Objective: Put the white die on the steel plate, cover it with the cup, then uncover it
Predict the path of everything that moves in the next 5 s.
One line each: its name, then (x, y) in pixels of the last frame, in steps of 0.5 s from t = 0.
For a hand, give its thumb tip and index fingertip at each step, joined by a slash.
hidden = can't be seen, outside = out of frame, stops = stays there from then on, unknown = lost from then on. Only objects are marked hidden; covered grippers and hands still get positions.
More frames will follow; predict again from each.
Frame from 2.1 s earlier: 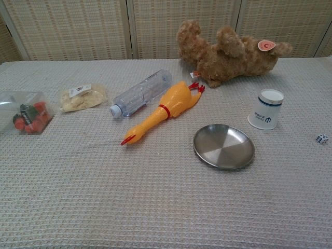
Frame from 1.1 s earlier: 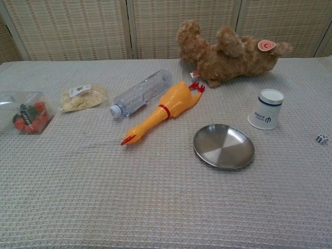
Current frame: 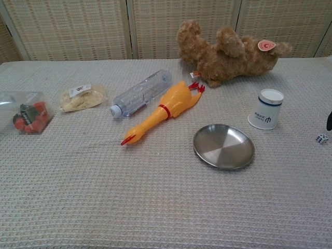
white die: (322, 139) (322, 140) (323, 142) (320, 144) (301, 149) (257, 143) (234, 134) (238, 147) (242, 151) stops
five-fingered robot hand: (331, 144)/(329, 129) (331, 145)/(321, 133) (328, 145)/(319, 133) (322, 148)/(318, 138) (305, 154)/(299, 143) (260, 147)/(255, 137) (237, 139)/(232, 128) (241, 140)/(230, 123) (248, 119)/(234, 94) (261, 108)/(246, 73) (267, 108)/(258, 85)

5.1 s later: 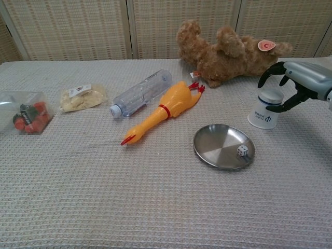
white paper cup: (266, 109) (263, 107) (237, 112) (226, 129) (227, 129) (231, 128) (236, 134) (229, 134) (223, 138) (228, 135) (227, 140)
five-fingered robot hand: (267, 108)/(259, 87) (265, 106)/(259, 87) (242, 111)/(235, 88) (232, 128)/(222, 105) (233, 128)/(223, 105) (236, 127)/(226, 104) (240, 133)/(231, 111) (229, 136)/(220, 116) (219, 142)/(212, 125) (220, 139)/(217, 124) (219, 140)/(216, 128)

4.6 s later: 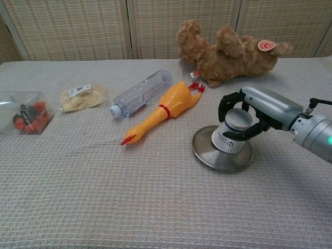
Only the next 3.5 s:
white paper cup: (232, 131) (225, 144) (227, 142) (231, 140) (232, 121) (282, 101) (306, 113) (303, 124)
five-fingered robot hand: (224, 134)/(222, 120) (218, 142)/(214, 131) (218, 142)/(215, 131) (220, 142)/(218, 130) (223, 120)/(219, 108) (269, 100)/(268, 88) (295, 113)/(286, 91) (301, 122)/(286, 85)

